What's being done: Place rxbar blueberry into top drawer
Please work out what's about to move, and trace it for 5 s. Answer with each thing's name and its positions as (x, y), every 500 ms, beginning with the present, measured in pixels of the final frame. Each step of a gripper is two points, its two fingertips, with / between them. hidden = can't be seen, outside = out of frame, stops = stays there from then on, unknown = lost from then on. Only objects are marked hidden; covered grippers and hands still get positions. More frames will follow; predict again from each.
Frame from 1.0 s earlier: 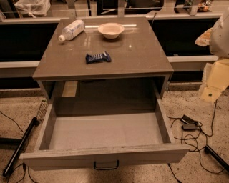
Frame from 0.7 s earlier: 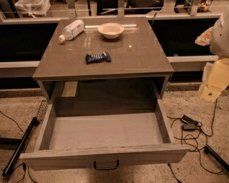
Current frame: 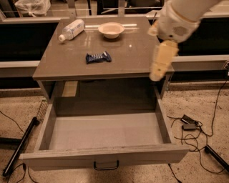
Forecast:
dark blue snack bar: (98, 58) (98, 58) (98, 58) (98, 58) (97, 59) (96, 60) (96, 60) (96, 60) (96, 60) (99, 57) (109, 46)
robot gripper: (155, 79)/(149, 33) (130, 66)/(126, 28) (116, 61)/(113, 29) (104, 66)/(104, 37) (97, 67)/(99, 47) (93, 65)/(96, 54) (93, 65)/(95, 56) (93, 65)/(95, 56) (93, 65)/(95, 56) (97, 61)/(98, 53) (107, 46)/(105, 42)

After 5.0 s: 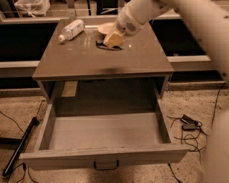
dark blue snack bar: (109, 46) (121, 61) (118, 76) (106, 91) (94, 105) (96, 103) (96, 109) (95, 116) (92, 120) (90, 123) (90, 124)
robot gripper: (107, 46)/(105, 42) (120, 62)/(118, 56) (115, 77)/(114, 71) (102, 93)/(101, 87) (88, 108)/(88, 103) (91, 106)/(91, 101) (91, 112)/(91, 107) (90, 117)/(90, 113) (88, 122)/(88, 118) (88, 127)/(87, 118) (92, 136)/(87, 109)

